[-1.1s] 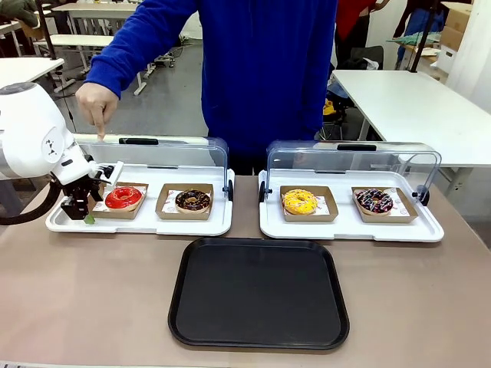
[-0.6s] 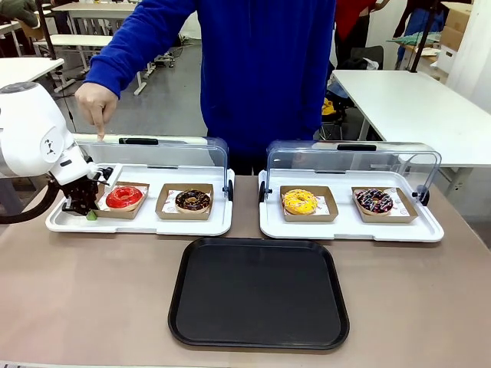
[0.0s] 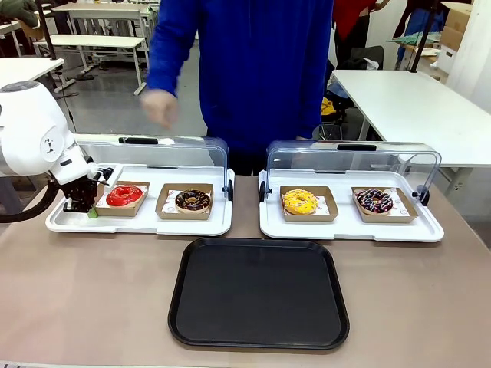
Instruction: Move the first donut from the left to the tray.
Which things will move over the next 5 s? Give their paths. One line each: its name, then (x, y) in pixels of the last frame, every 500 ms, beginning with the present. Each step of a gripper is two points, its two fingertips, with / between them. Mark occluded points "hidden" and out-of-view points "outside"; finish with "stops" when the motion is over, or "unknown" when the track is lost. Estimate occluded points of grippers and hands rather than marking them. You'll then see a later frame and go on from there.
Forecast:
red donut in cardboard box: (122, 198) (122, 197) (118, 190) (120, 179) (143, 184) (164, 196) (179, 204) (217, 229) (251, 254) (256, 261) (258, 278)
robot's left gripper: (92, 215)/(93, 215) (93, 215)/(93, 215) (87, 205)/(87, 205) (89, 194)/(89, 193) (115, 201)/(115, 201) (138, 220)/(139, 219) (136, 220)/(136, 219) (192, 258)/(192, 257) (231, 281)/(232, 280) (234, 287)/(234, 287) (235, 307)/(235, 306)

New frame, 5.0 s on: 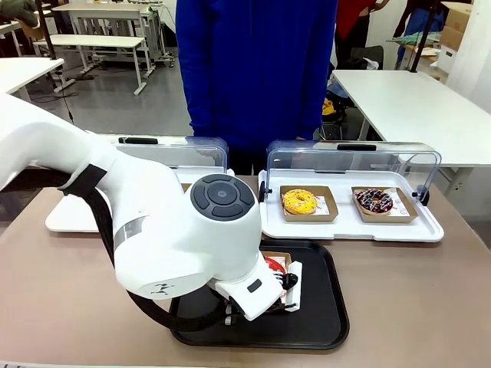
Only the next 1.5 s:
robot's left gripper: (235, 307)/(235, 306) (234, 326)/(239, 287) (240, 307)/(241, 275) (226, 292)/(229, 248)

